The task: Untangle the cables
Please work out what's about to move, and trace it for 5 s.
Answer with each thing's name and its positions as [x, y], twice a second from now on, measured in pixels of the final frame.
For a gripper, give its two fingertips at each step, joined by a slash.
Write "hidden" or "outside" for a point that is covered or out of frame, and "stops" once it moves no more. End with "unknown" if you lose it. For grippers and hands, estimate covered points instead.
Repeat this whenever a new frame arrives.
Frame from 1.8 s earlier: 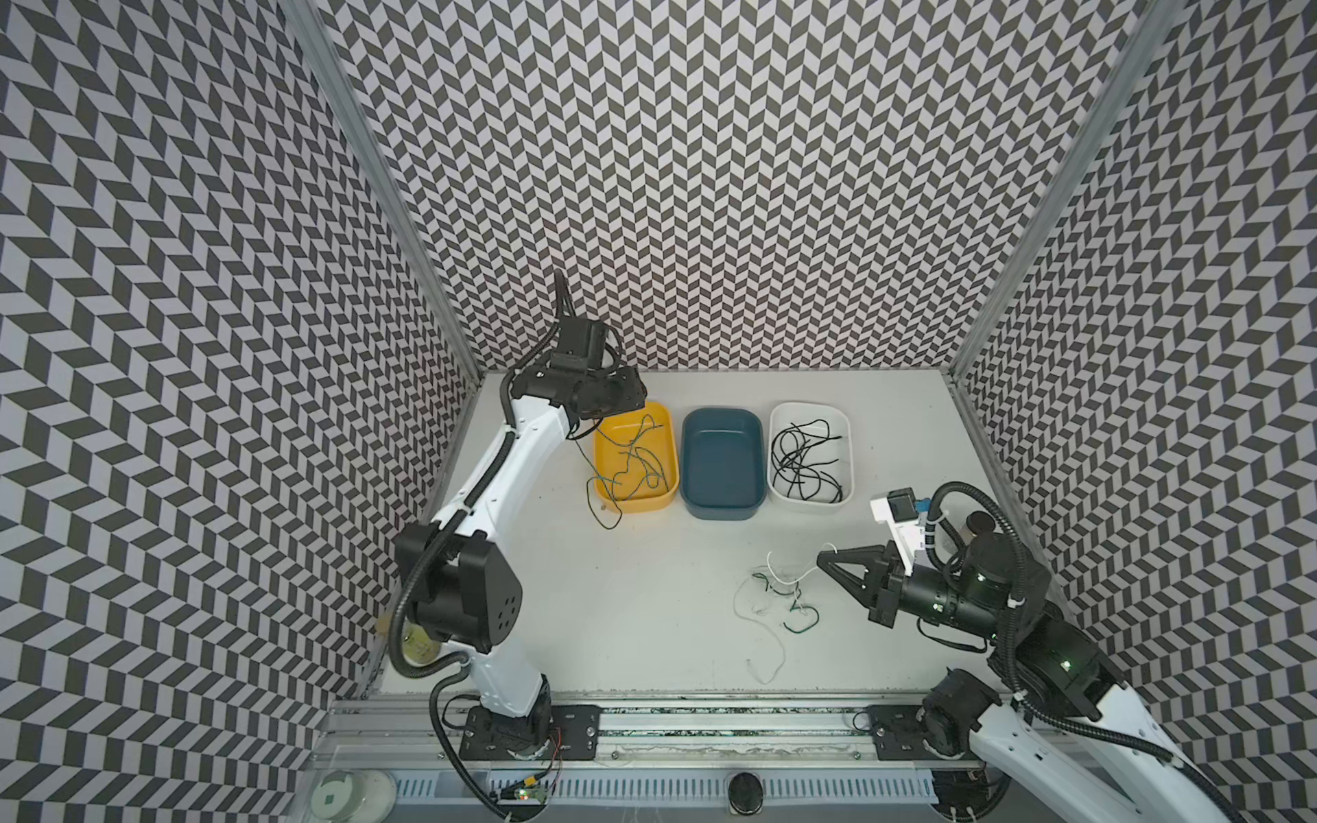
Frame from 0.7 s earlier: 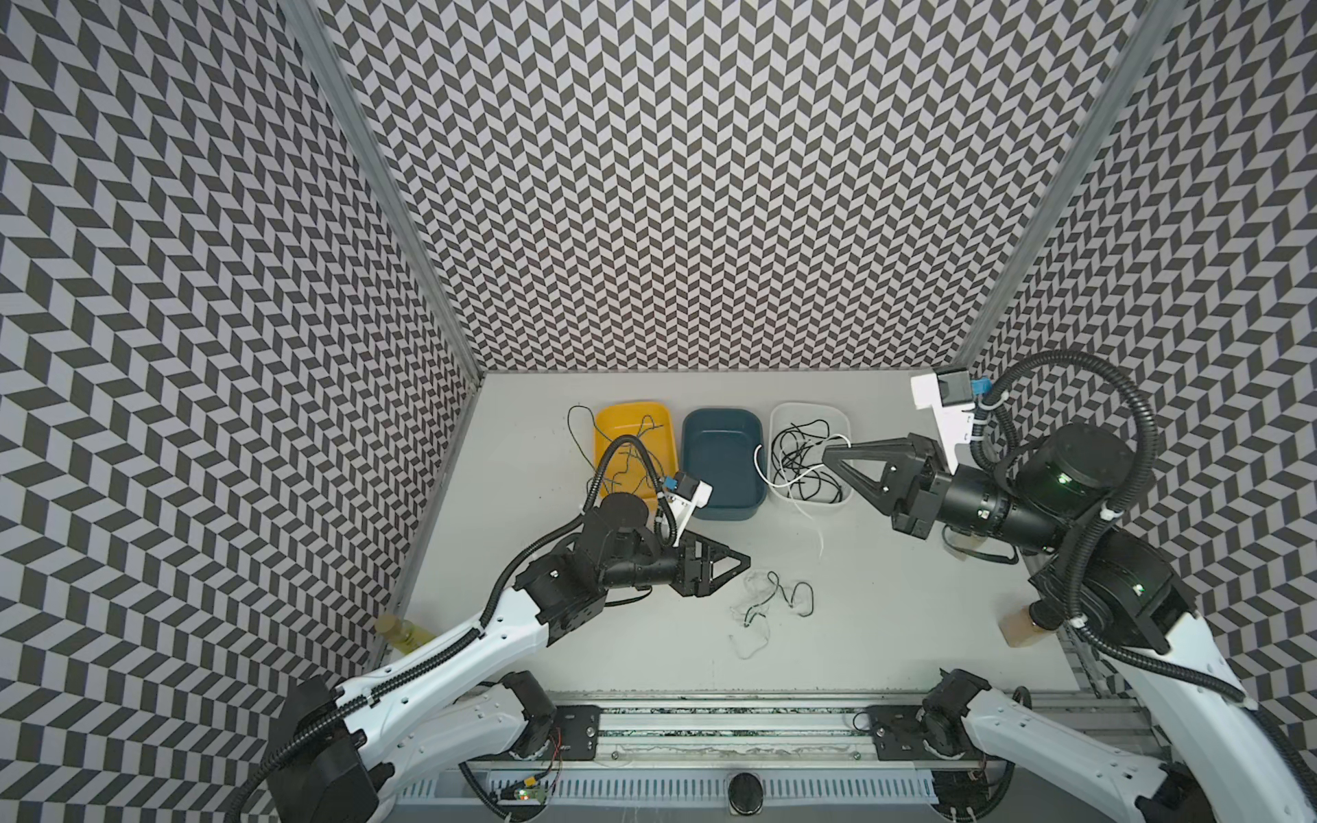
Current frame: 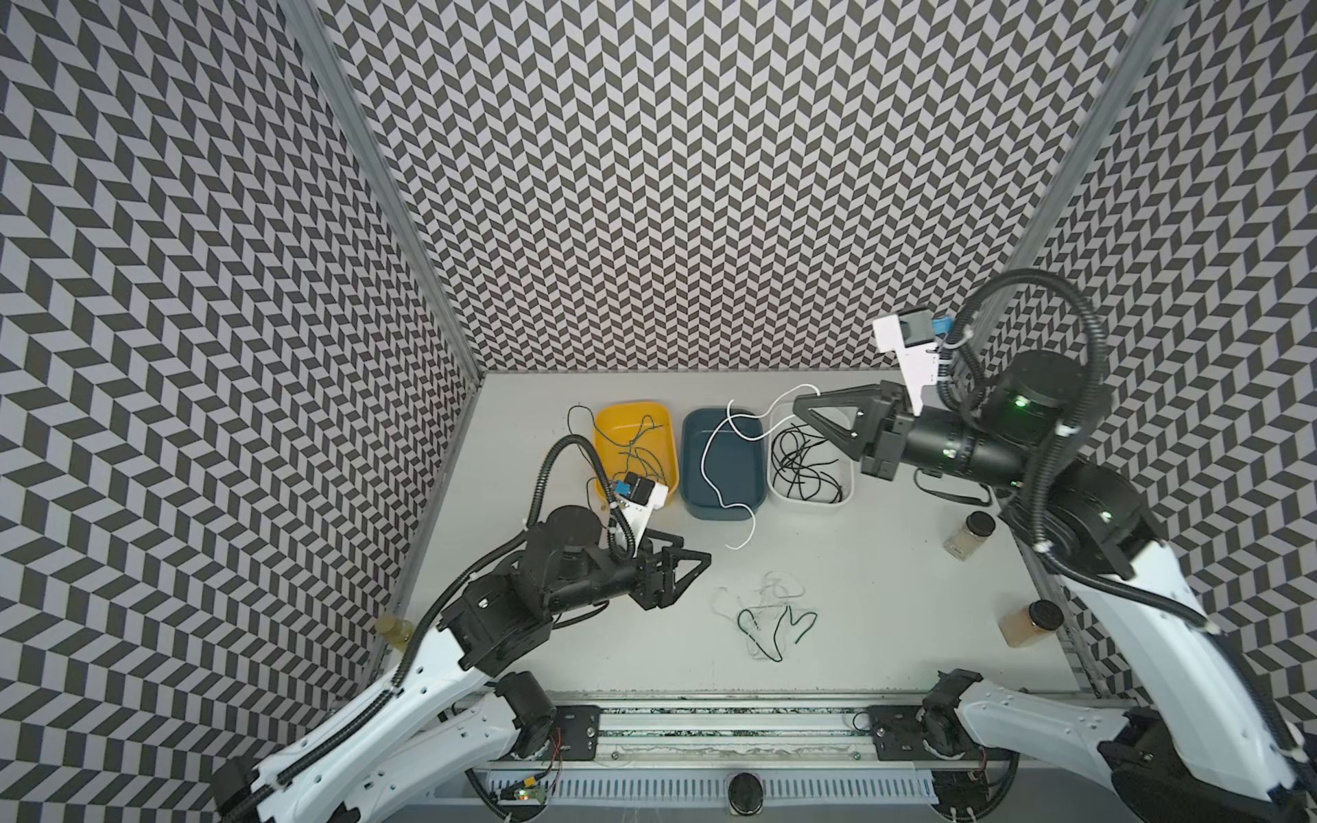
white cable: [737, 453] [722, 450] [714, 457] [718, 473] stops
green cable: [774, 630] [774, 630] [774, 630] [774, 630] [774, 630] [773, 630] [771, 630] [771, 624] [774, 614] [781, 600] [794, 562]
white cable: [772, 613] [772, 613] [772, 613] [772, 613] [772, 613] [772, 613] [772, 613] [772, 616] [774, 621] [780, 631] [786, 636]
robot's left gripper: [683, 541]/[709, 557] [603, 534]/[639, 543] [597, 532]/[634, 540] [604, 535]/[640, 543] [621, 544]/[655, 552] [625, 547]/[659, 556] [634, 554]/[668, 563] [687, 581]/[717, 592] [741, 600]/[764, 614] [761, 633]/[781, 652] [765, 632]/[785, 653]
robot's right gripper: [792, 397]/[792, 397] [745, 416]/[745, 416] [736, 430]/[745, 430] [758, 466]/[778, 465] [779, 612]/[799, 604] [769, 645]/[790, 635] [766, 645]/[777, 639] [774, 642]/[774, 642] [782, 635]/[782, 635] [788, 616]/[788, 616] [803, 583]/[803, 583]

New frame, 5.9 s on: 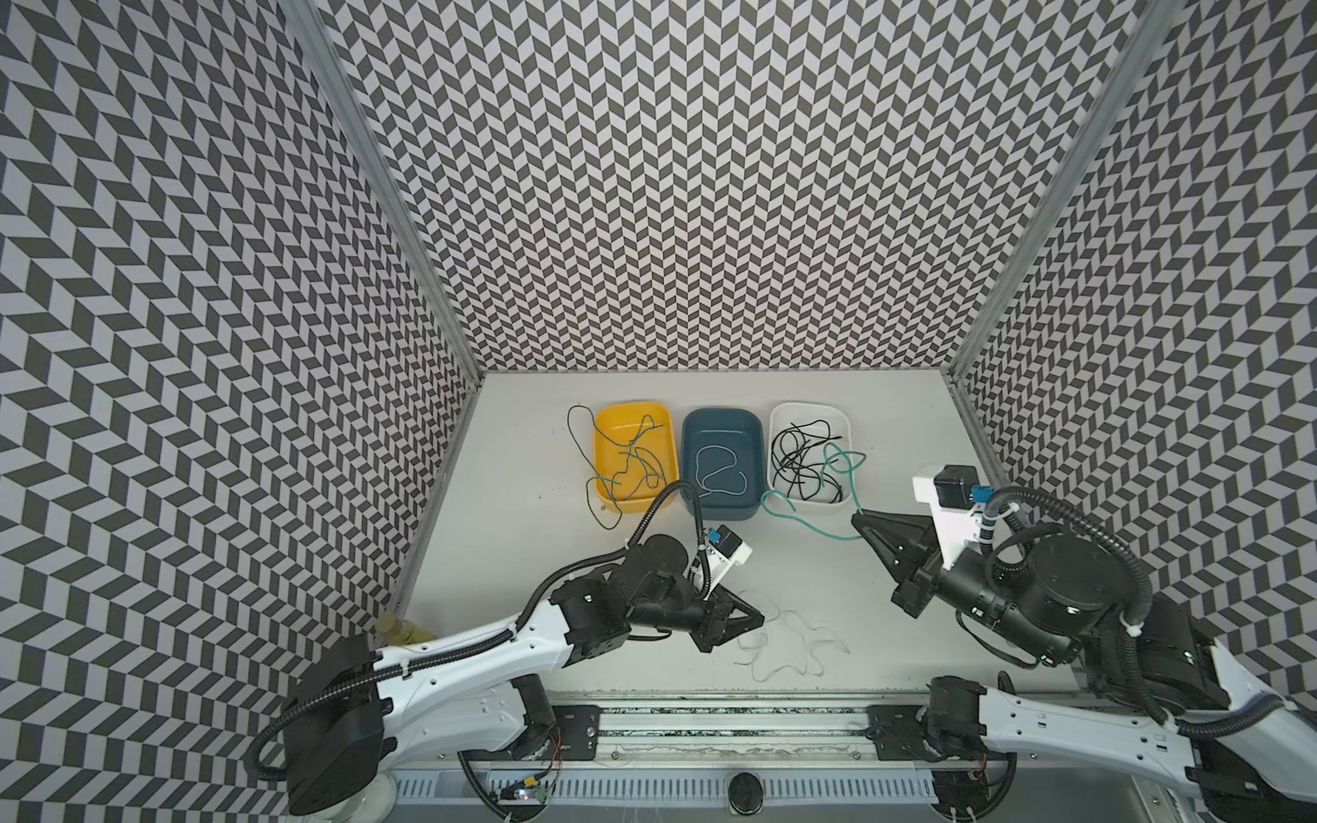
green cable: [817, 490] [725, 474] [650, 462] [640, 466] stops
white cable: [798, 646] [796, 646] [794, 646] [794, 646] [794, 646] [794, 646] [793, 646] [782, 639] [766, 553] [754, 474] [750, 455]
white cable: [747, 628] [738, 622] [731, 617] [731, 617] [731, 617] [731, 617] [731, 617] [729, 616] [735, 593] [744, 544] [749, 522]
robot's left gripper: [759, 617]/[763, 621] [620, 516]/[648, 525] [574, 526]/[609, 526] [568, 529]/[602, 528] [570, 529]/[605, 529] [580, 532]/[615, 532] [582, 532]/[616, 532] [582, 532]/[616, 532] [580, 532]/[615, 531] [591, 533]/[625, 534] [659, 551]/[687, 565]
robot's right gripper: [846, 515]/[846, 515] [782, 454]/[782, 454] [671, 428]/[671, 428] [654, 435]/[654, 435] [666, 446]/[685, 438] [781, 566]/[806, 557] [799, 643]/[826, 635] [795, 645]/[795, 645] [761, 499]/[761, 499] [749, 407]/[749, 407] [736, 379]/[736, 379]

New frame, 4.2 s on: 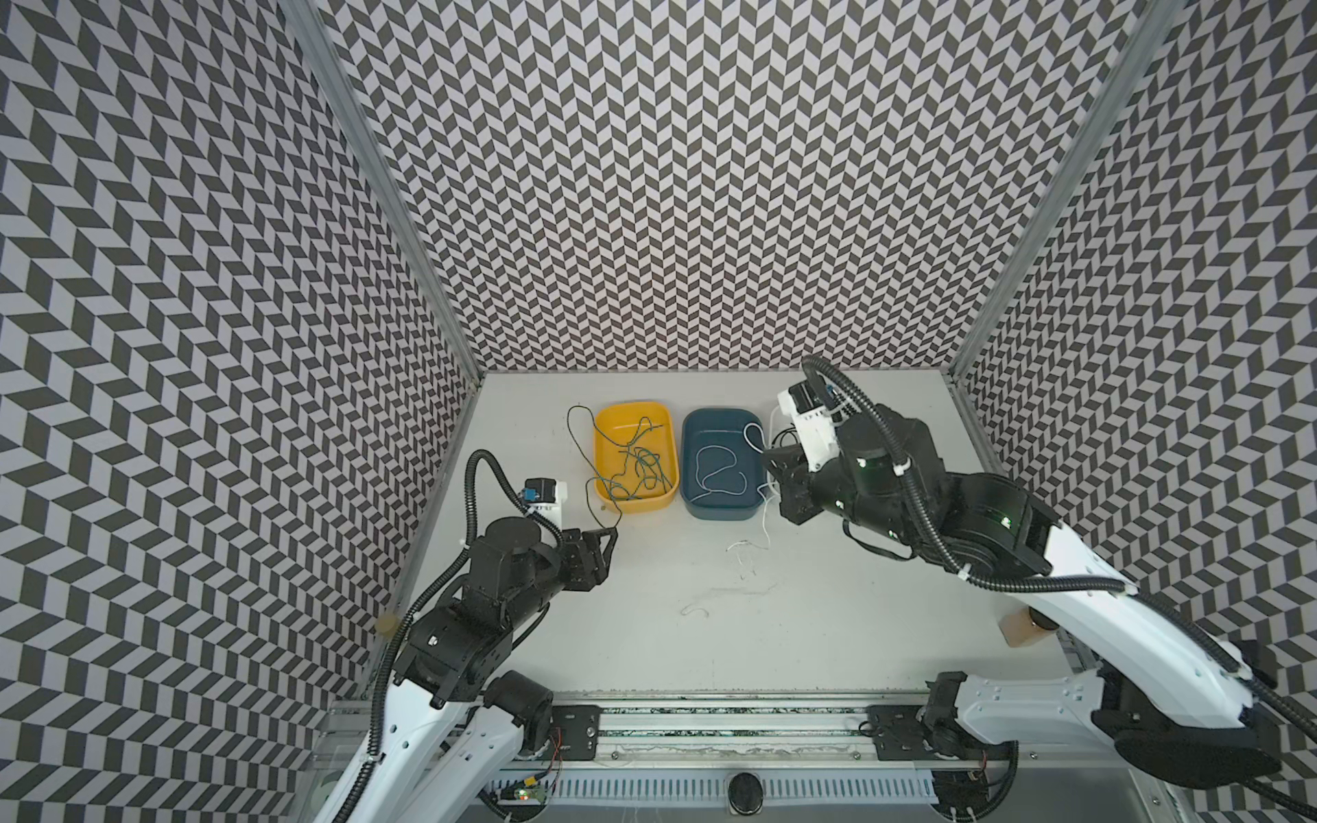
white cable: [761, 500] [749, 457] [750, 454] [751, 451] [742, 447] [752, 454] [760, 469] [758, 470] [762, 455] [769, 435] [763, 422]
white cable: [739, 578] [747, 521] [750, 523] [753, 526] [728, 542] [718, 564] [689, 556] [631, 535] [617, 541] [623, 558] [630, 572]
robot's left gripper: [580, 532]/[615, 531] [612, 534]/[646, 539] [679, 563]/[707, 584] [717, 577]/[748, 611] [732, 562]/[766, 598] [743, 575]/[743, 576] [691, 569]/[691, 570] [612, 546]/[613, 547] [505, 529]/[506, 530] [583, 538]/[584, 539] [614, 542]/[615, 542]
robot's right gripper: [760, 451]/[760, 451] [741, 393]/[741, 393] [741, 370]/[741, 370] [738, 377]/[738, 377] [731, 390]/[731, 390] [744, 390]/[745, 390] [806, 381]/[806, 381] [816, 400]/[816, 400] [877, 415]/[877, 415] [839, 381]/[839, 381] [765, 367]/[765, 367]

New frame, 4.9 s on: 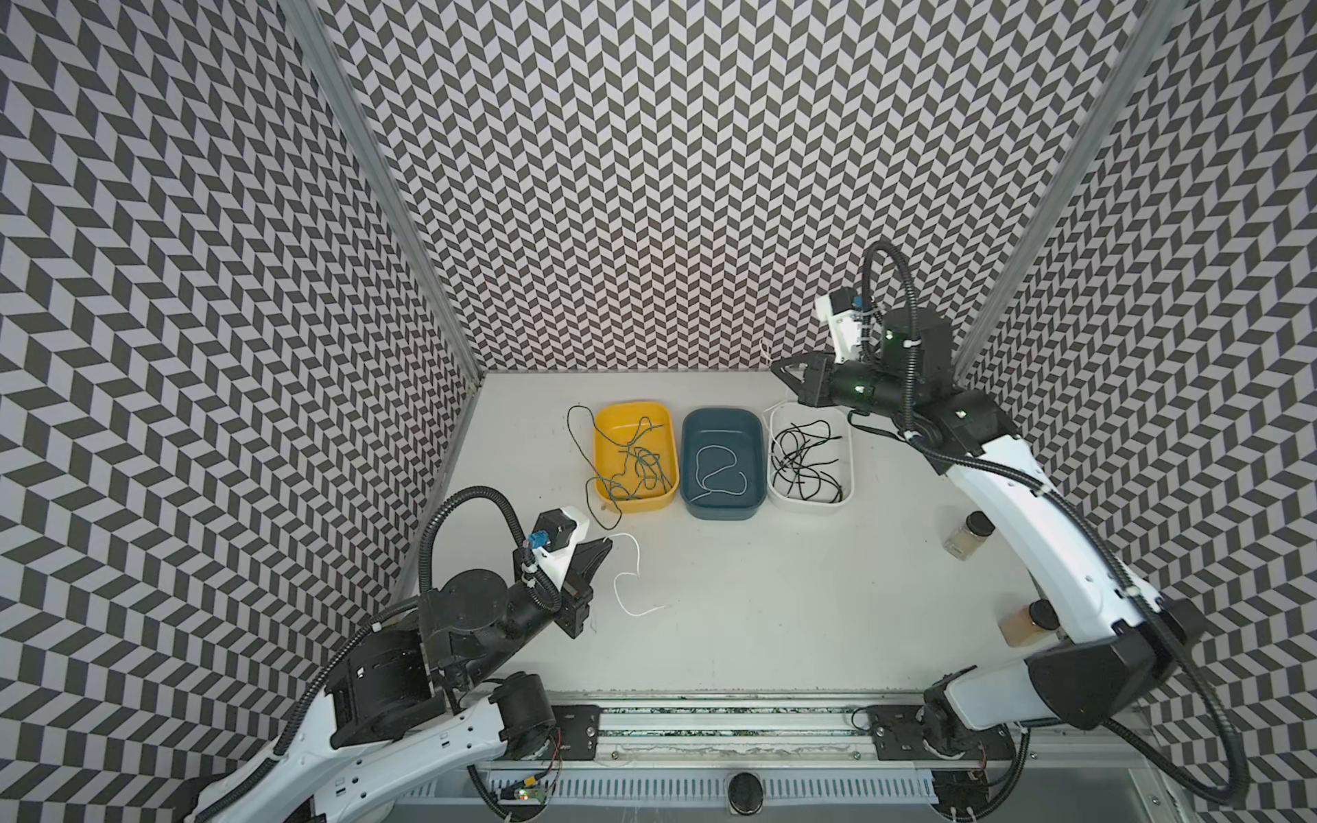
white cable: [774, 420] [720, 432] [722, 456] [717, 471] stops
white cable: [628, 572] [640, 570] [637, 570] [641, 568] [663, 548] [698, 493] [728, 446] [731, 459] [729, 467] stops
robot's left gripper: [611, 542]/[611, 543] [621, 543]/[622, 543] [623, 544]/[624, 544] [625, 544]/[626, 545] [644, 531]/[645, 532] [685, 460]/[686, 461] [714, 425]/[715, 425] [716, 430]/[717, 430] [704, 433]/[717, 433] [656, 370]/[709, 371] [505, 463]/[562, 439]
robot's right gripper: [778, 361]/[778, 361] [749, 360]/[749, 360] [725, 392]/[725, 392] [728, 430]/[729, 430] [731, 444]/[750, 445] [777, 406]/[803, 406] [829, 450]/[857, 447] [835, 481]/[861, 474] [837, 487]/[862, 479] [851, 483]/[903, 481] [879, 493]/[941, 499]

